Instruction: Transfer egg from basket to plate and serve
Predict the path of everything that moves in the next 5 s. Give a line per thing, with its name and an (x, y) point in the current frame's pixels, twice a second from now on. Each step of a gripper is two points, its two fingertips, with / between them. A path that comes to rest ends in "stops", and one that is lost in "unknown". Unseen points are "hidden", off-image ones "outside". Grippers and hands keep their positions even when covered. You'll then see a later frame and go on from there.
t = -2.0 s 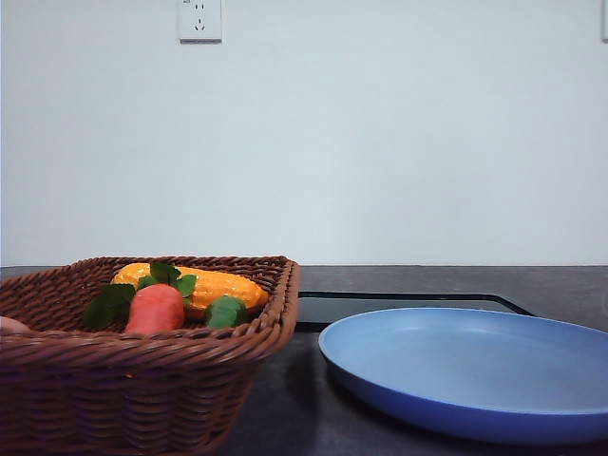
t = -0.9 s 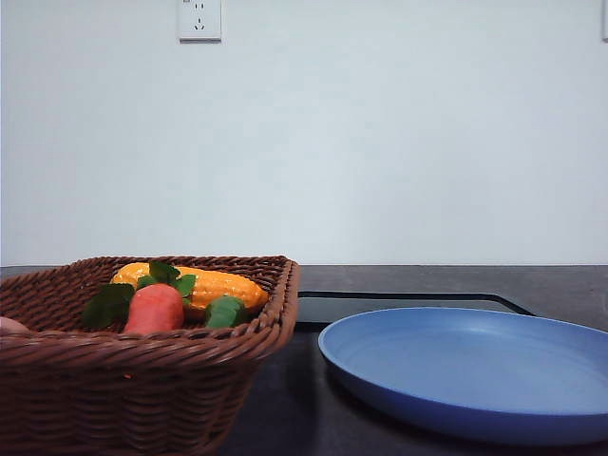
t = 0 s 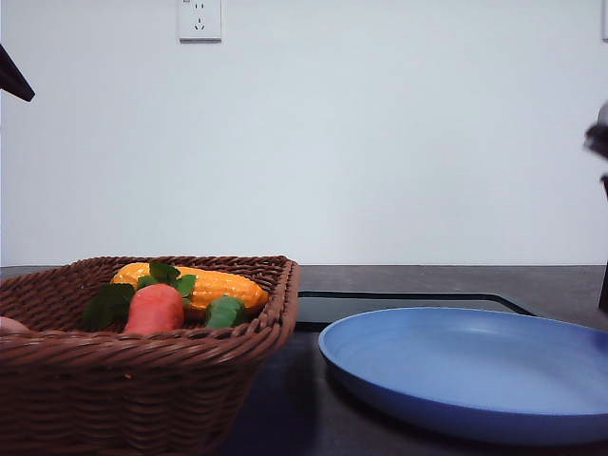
brown egg: (3, 344) (3, 344) (3, 344) (3, 344) (3, 344) (3, 344) (3, 344) hidden (101, 209) (196, 100) (324, 53)
blue plate: (488, 374) (485, 374) (483, 356) (508, 279) (507, 250) (507, 249) (507, 246) (507, 243) (505, 240) (484, 228) (445, 225)
left gripper: (29, 99)/(32, 96) (29, 99)/(32, 96) (28, 101)/(32, 98) (36, 101)/(49, 98) (0, 193)/(42, 186) (0, 303)/(55, 298) (0, 357)/(43, 353) (0, 373)/(33, 371) (46, 265)/(97, 280) (170, 109)/(231, 108) (297, 77)/(365, 55)
right gripper: (603, 310)/(606, 333) (592, 358)/(606, 382) (594, 362)/(606, 378) outside outside outside outside outside outside (590, 224)/(605, 242) (564, 228)/(580, 247)

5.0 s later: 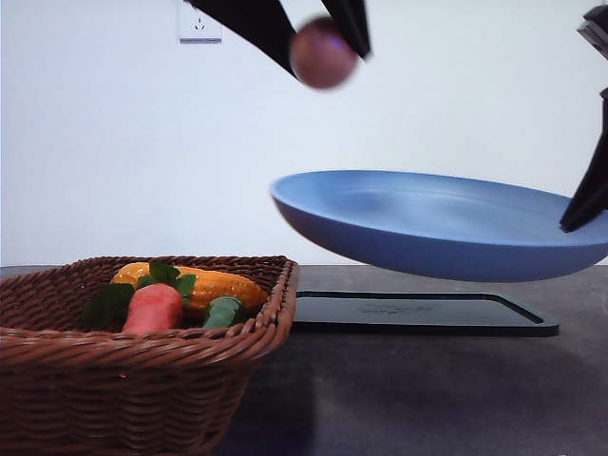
brown egg: (324, 53) (355, 162) (379, 217) (438, 251) (493, 261) (460, 268) (470, 290) (467, 290) (465, 290) stops
blue plate: (445, 225) (439, 239) (442, 254) (447, 272) (445, 268) (422, 273) (425, 297) stops
left gripper: (297, 77)/(365, 55) (326, 172)/(398, 173) (335, 212)/(416, 219) outside outside outside outside outside outside outside outside
right gripper: (564, 228)/(580, 247) (563, 235)/(580, 256) (567, 250)/(583, 270) (561, 272)/(575, 287) (541, 268)/(551, 278) (499, 272)/(509, 277) (508, 279)/(519, 283) (540, 207)/(548, 209) (557, 112)/(565, 115) outside outside

